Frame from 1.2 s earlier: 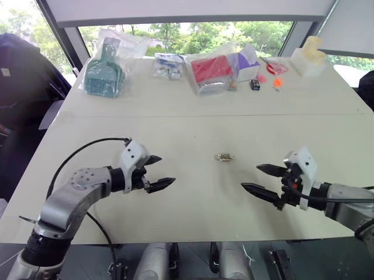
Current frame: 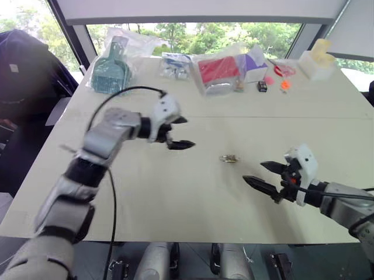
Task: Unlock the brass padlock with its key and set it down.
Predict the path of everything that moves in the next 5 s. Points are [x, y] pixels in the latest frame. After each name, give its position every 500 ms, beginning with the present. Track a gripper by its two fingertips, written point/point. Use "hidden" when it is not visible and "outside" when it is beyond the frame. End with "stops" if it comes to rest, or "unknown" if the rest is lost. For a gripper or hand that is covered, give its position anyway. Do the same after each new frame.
brass padlock: [227, 158] [227, 158] [228, 160] [211, 139] [209, 128] [211, 125] [213, 123] [215, 121] [219, 117] [221, 118] [222, 121]
small silver key: [236, 159] [236, 159] [236, 161] [221, 138] [219, 126] [221, 123] [223, 120] [224, 118] [230, 115] [233, 116] [234, 119]
left gripper: [196, 144]/[188, 121] [227, 167]/[225, 144] [233, 166]/[231, 155] [217, 143]/[216, 135] [216, 133]/[214, 123] [218, 129]/[217, 119] [220, 127]/[219, 117] [221, 124]/[221, 114] [226, 121]/[226, 111] [227, 123]/[228, 111] [228, 127]/[230, 115]
right gripper: [242, 176]/[260, 163] [240, 176]/[261, 167] [238, 172]/[260, 164] [223, 138]/[239, 137] [216, 121]/[222, 122] [217, 118]/[221, 118] [220, 117]/[223, 117] [223, 116]/[226, 116] [226, 119]/[232, 119] [223, 120]/[232, 120] [220, 118]/[227, 119]

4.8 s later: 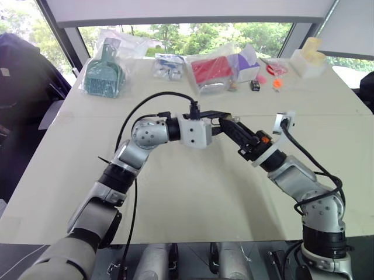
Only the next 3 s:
brass padlock: [223, 120] [220, 121] [215, 129] [214, 129] [214, 129] [209, 130] [212, 145]
small silver key: [236, 119] [233, 120] [227, 126] [226, 126] [226, 127] [221, 129] [223, 143]
left gripper: [228, 127]/[231, 114] [226, 128]/[228, 116] [206, 139]/[203, 113] [212, 132]/[207, 108] [213, 127]/[209, 102] [214, 120]/[207, 95] [185, 134]/[177, 114]
right gripper: [219, 118]/[229, 119] [220, 118]/[225, 118] [217, 125]/[221, 125] [216, 125]/[220, 126] [215, 125]/[220, 126] [211, 129]/[215, 128] [214, 143]/[217, 142]

